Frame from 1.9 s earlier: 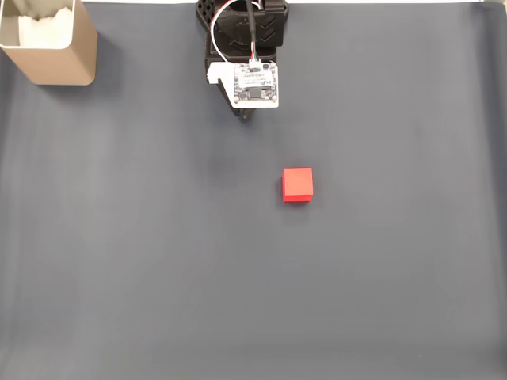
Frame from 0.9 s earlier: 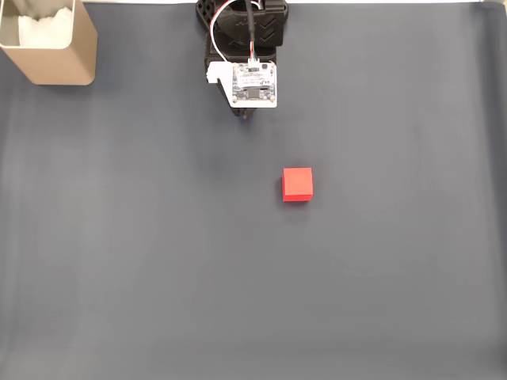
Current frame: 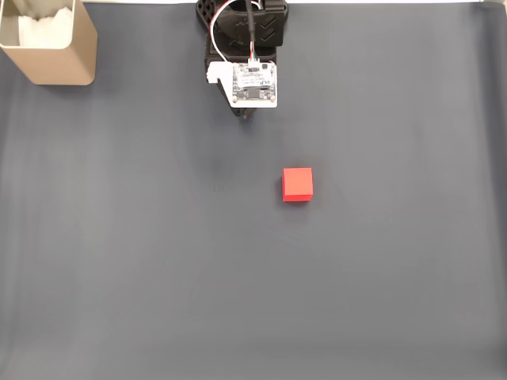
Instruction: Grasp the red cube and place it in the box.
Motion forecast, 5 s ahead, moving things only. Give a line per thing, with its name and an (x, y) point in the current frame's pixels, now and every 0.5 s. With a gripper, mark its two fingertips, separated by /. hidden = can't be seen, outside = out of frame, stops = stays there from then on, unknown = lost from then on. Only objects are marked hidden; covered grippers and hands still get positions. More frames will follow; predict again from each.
black robot gripper: (238, 115)/(246, 118) (238, 124)/(246, 127) (238, 129)/(246, 131) (247, 122)/(257, 124) (257, 114)/(268, 116) (268, 112)/(279, 113) (276, 113)/(311, 112) (275, 127)/(344, 119) (275, 141)/(345, 133) (276, 156)/(346, 148) (276, 169)/(346, 161)

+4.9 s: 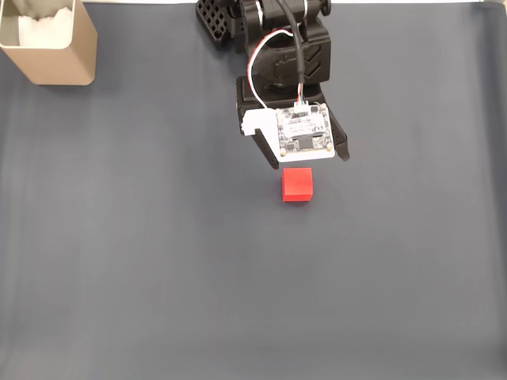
black robot gripper: (276, 168)/(346, 159) (276, 174)/(345, 166) (276, 178)/(343, 172) (276, 180)/(341, 174) (276, 184)/(340, 178) (276, 186)/(339, 180) (277, 187)/(339, 181) (277, 188)/(339, 182) (278, 188)/(334, 184) (279, 188)/(320, 188) (280, 188)/(313, 190)

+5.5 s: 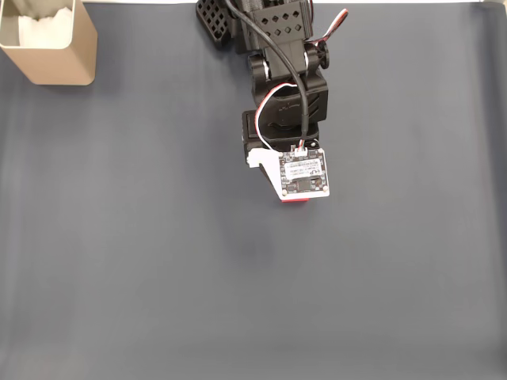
red cube: (295, 185) (295, 185) (292, 186) (288, 179) (255, 173) (192, 169) (130, 149) (73, 129) (34, 110) (14, 92) (5, 70)
black robot gripper: (280, 188)/(309, 190) (280, 188)/(309, 190) (278, 188)/(307, 190) (273, 181)/(303, 183) (239, 174)/(272, 178) (176, 165)/(213, 174) (115, 137)/(150, 161) (61, 111)/(90, 146) (24, 92)/(42, 129) (6, 73)/(17, 110) (0, 51)/(5, 86)

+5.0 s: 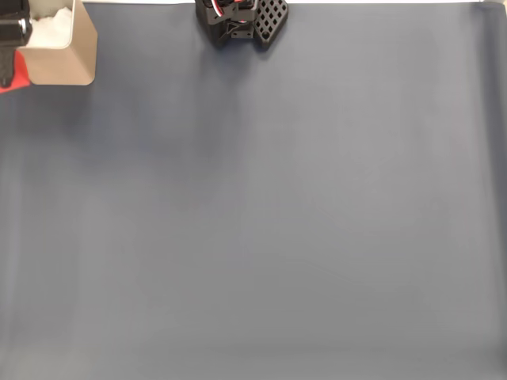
red cube: (5, 70) (0, 43) (15, 24) (26, 10) (24, 6) (23, 4) (24, 3) (41, 25) (56, 45) (52, 42) (52, 42)
black robot gripper: (0, 51)/(5, 86) (0, 23)/(0, 54) (15, 7)/(14, 36) (27, 0)/(24, 24) (25, 0)/(21, 20) (24, 0)/(20, 18) (25, 0)/(21, 17) (25, 0)/(21, 23) (25, 0)/(21, 38) (25, 0)/(21, 47) (25, 0)/(22, 40)

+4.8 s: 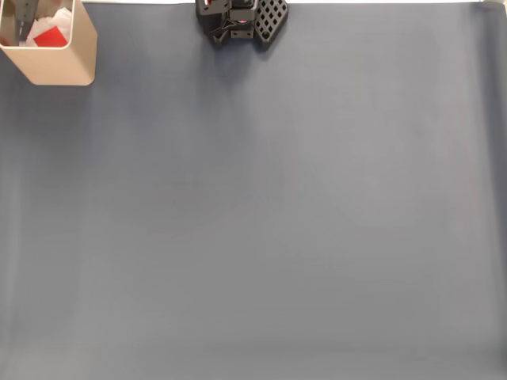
black robot gripper: (25, 0)/(22, 40) outside (32, 8)/(35, 26) (74, 74)/(81, 85) (146, 112)/(155, 118) (213, 135)/(223, 139) (239, 144)/(249, 146) (245, 142)/(254, 144) (244, 143)/(253, 144) (239, 139)/(247, 141) (238, 120)/(245, 124)

